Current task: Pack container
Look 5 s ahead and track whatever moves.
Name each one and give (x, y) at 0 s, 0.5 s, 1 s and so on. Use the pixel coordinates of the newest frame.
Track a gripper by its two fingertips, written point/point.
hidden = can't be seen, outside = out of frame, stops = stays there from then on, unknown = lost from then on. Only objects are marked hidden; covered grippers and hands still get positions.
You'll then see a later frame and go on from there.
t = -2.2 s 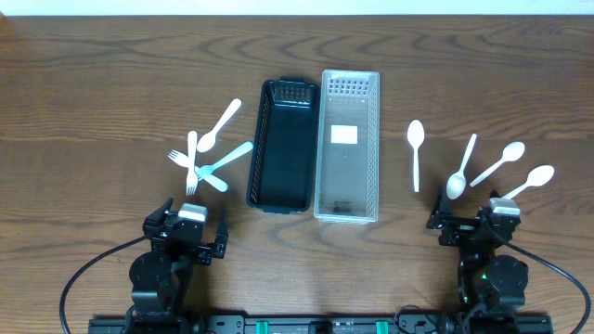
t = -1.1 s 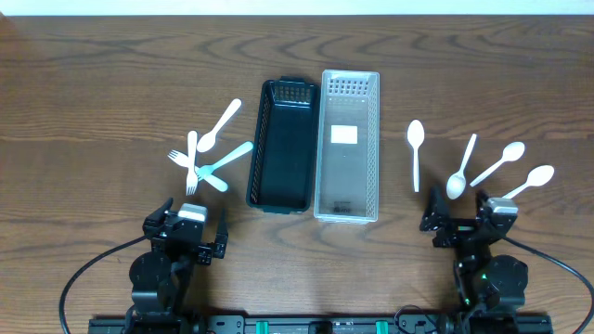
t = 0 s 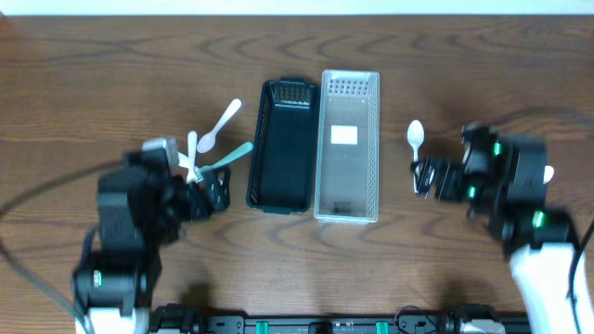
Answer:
white plastic spoon: hidden (461, 168) (461, 168) (461, 168) (461, 159) (447, 125) (370, 144) (343, 154) stops
robot's left gripper: (183, 175)/(227, 165) (162, 156)/(203, 139) (128, 170)/(170, 148) stops
robot's right gripper: (416, 159)/(460, 166) (449, 116)/(487, 126) (449, 147)/(478, 158) (456, 157)/(469, 162) (464, 164)/(465, 164) (443, 111)/(443, 111) (357, 131)/(358, 131) (349, 113)/(379, 113) (423, 126)/(454, 126) (406, 151)/(427, 153) (411, 151)/(422, 153)

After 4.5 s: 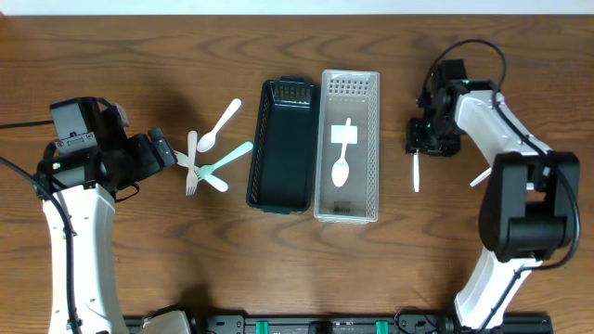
white plastic spoon: (416, 154) (418, 154) (421, 137) (384, 127) (345, 139) (329, 154) stops
robot's right gripper: (406, 151)/(427, 153) (411, 151)/(422, 153) (420, 154)/(422, 154) (376, 107)/(378, 107) (327, 134)/(353, 135) (473, 111)/(502, 125) (498, 154)/(521, 170) (492, 157)/(512, 174) (495, 155)/(510, 169) (499, 161)/(506, 168) (498, 163)/(504, 170)

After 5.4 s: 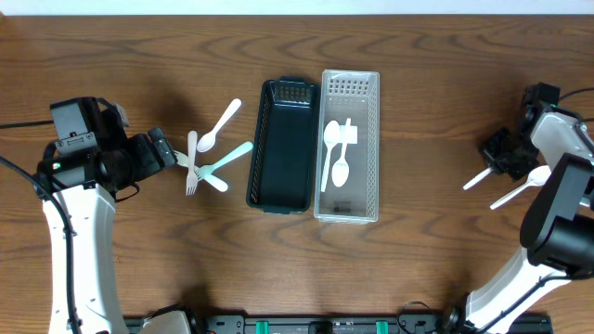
white plastic spoon: (493, 167) (414, 106) (387, 122) (360, 139) (343, 148) (343, 148) (343, 148) (343, 148) (343, 149) (340, 153) (340, 153)
white plastic spoon: (523, 186) (523, 186) (523, 186) (523, 186) (523, 186) (523, 186) (525, 190) (492, 143) (379, 130) (351, 148) (349, 148)
robot's right gripper: (490, 166)/(491, 166) (400, 109)/(401, 109) (334, 140)/(356, 143) (466, 115)/(501, 133) (513, 184)/(536, 209) (514, 187)/(531, 207) (521, 193)/(521, 194) (480, 144)/(481, 145) (363, 135)/(364, 135) (337, 145)/(359, 146) (445, 94)/(480, 108)

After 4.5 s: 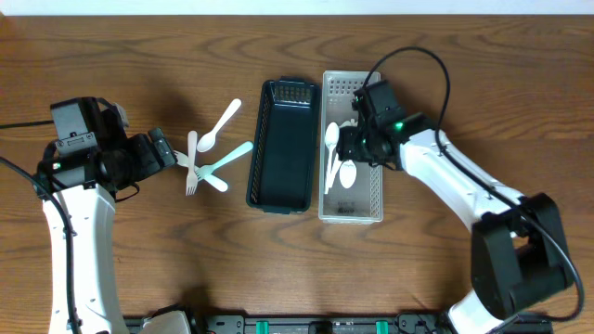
white plastic fork: (192, 163) (192, 163) (192, 163) (192, 163) (192, 163) (192, 163) (191, 166) (184, 170) (223, 171) (261, 172) (292, 173)
robot's left gripper: (128, 170)/(170, 149) (136, 168)/(177, 146) (147, 166)/(190, 153) (166, 154)/(197, 151) (182, 146)/(206, 149) (184, 153)/(206, 155) (190, 155)/(198, 156) (184, 153)/(187, 153) (258, 126)/(259, 126) (282, 147)/(291, 150) (209, 105)/(240, 113)
robot's right gripper: (337, 145)/(359, 146) (445, 94)/(480, 108) (479, 134)/(514, 157) (478, 135)/(512, 157) (478, 137)/(511, 157) (479, 138)/(511, 158) stops

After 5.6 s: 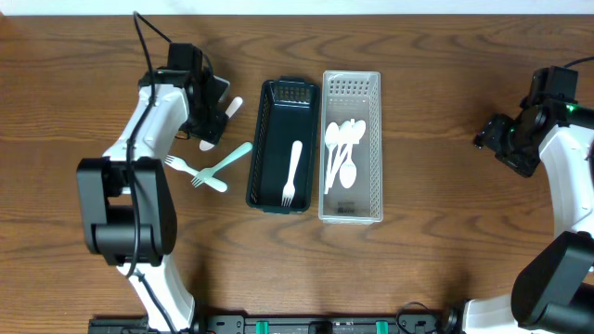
wide-handled white spoon: (221, 124) (221, 124) (221, 125) (220, 131) (218, 136) (218, 136) (218, 137) (219, 137) (240, 122) (265, 107) (281, 152)
robot's left gripper: (197, 128)/(219, 136) (204, 125)/(223, 134) (209, 128)/(223, 135) (211, 141)/(220, 145) (210, 92)/(226, 98) (205, 118)/(222, 122) (210, 135)/(226, 139) (215, 141)/(222, 142) (207, 141)/(211, 142) (268, 118)/(272, 119) (271, 142)/(294, 146)

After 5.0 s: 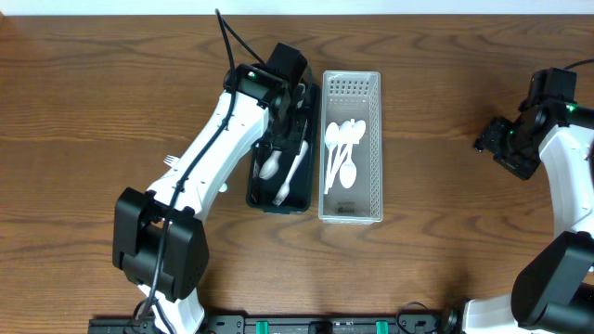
mint green plastic fork: hidden (223, 168) (223, 168) (223, 168) (223, 168) (219, 170) (216, 176) (220, 181) stops
robot's left gripper: (271, 142)/(294, 146) (197, 141)/(223, 143) (208, 162)/(228, 171) (199, 165)/(217, 173) (204, 171)/(221, 178) (207, 176)/(221, 182) (210, 186)/(215, 188) (190, 147)/(200, 150) (213, 181)/(228, 182) (214, 188)/(229, 190) (214, 192)/(227, 194)

